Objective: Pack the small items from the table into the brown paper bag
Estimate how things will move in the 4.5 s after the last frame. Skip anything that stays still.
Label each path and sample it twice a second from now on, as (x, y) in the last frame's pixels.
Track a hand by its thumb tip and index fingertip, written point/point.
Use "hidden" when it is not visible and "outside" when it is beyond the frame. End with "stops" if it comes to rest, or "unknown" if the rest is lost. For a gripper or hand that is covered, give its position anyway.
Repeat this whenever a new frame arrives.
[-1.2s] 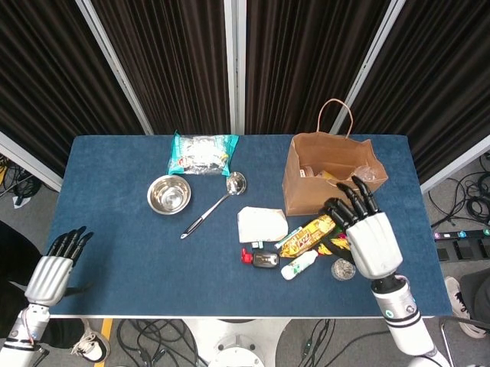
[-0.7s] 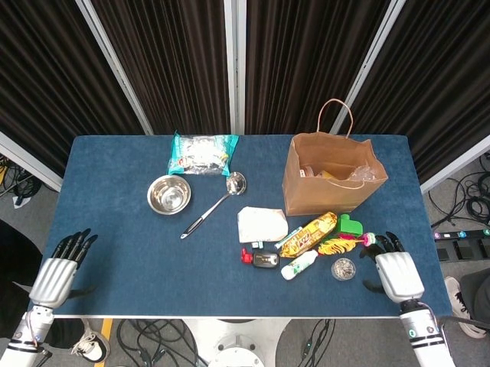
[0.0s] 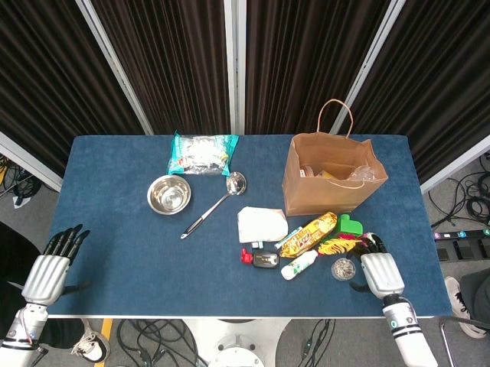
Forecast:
small round clear jar of metal clips: (343, 269) (343, 269) (343, 269) (342, 269) (338, 260) (328, 216) (336, 158) (348, 148) (343, 167) hidden
right robot hand: (350, 283)/(348, 255) (343, 282)/(341, 253) (341, 283)/(338, 254) (340, 282)/(337, 254) (335, 273)/(334, 245) (323, 232)/(326, 202) (329, 176)/(336, 144) (341, 163)/(348, 134) (335, 165)/(343, 121) (329, 213)/(336, 167)

